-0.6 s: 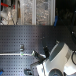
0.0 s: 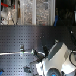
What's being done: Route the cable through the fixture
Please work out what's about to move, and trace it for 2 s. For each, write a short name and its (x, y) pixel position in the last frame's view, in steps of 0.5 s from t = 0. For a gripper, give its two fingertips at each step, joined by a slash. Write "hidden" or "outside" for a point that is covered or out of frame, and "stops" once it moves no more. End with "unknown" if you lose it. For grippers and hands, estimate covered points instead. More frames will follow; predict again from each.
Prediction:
white cable: (38, 53) (37, 52) (36, 50) (35, 49) (35, 50)
robot gripper: (45, 55)/(46, 55) (44, 54)/(45, 53) (42, 51)/(43, 50) (41, 50)/(42, 49) (41, 50)/(42, 49)

